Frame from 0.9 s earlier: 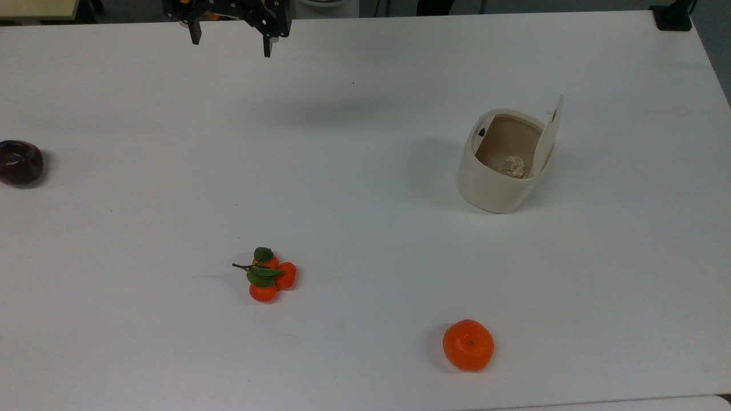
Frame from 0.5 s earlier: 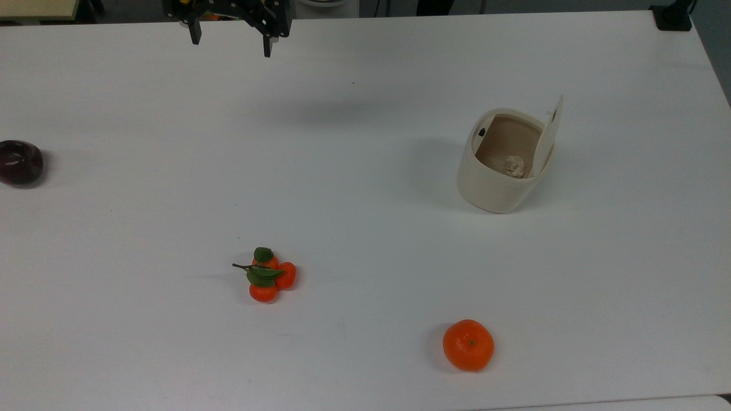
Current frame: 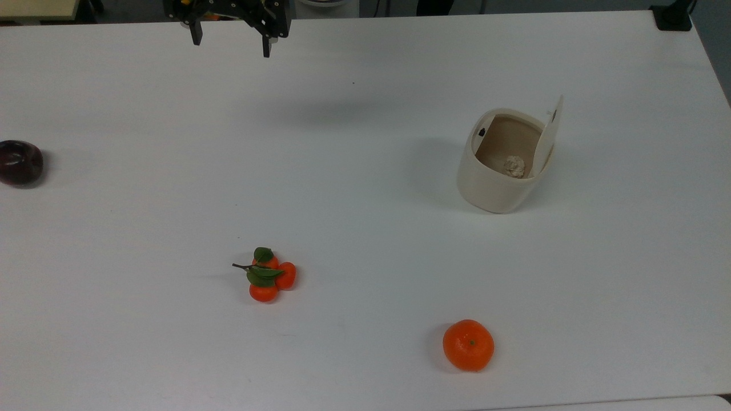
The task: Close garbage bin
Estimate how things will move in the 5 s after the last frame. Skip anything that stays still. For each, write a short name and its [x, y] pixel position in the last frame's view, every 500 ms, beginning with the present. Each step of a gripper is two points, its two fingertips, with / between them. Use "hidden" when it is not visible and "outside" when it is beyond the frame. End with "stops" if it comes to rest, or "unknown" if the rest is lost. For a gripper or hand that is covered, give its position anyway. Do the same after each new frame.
cream garbage bin lid: [547, 137] [547, 137] [547, 137] [547, 137] [547, 137] [547, 137] [547, 137] [547, 137] [539, 141] [520, 143] [512, 144]
gripper: [203, 41]/[265, 53] [226, 52]/[245, 55] [235, 54]/[236, 54] [250, 70]/[250, 70] [382, 130]/[383, 130] [502, 132]/[503, 132] [577, 120]/[577, 119] [583, 120]/[584, 120] [552, 118]/[552, 118] [517, 128]/[517, 128] [499, 140]/[499, 140]

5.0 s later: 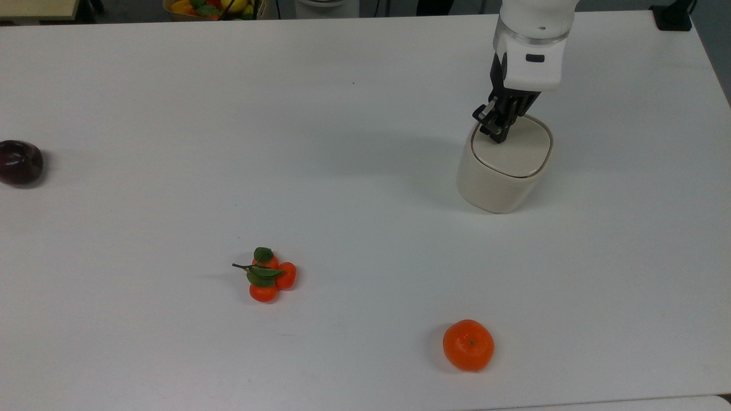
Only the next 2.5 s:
gripper: [499, 140]/[499, 140] [497, 141]/[497, 141] [497, 141]/[497, 141] [493, 142]/[494, 142] [411, 124]/[411, 124] [289, 72]/[290, 72]

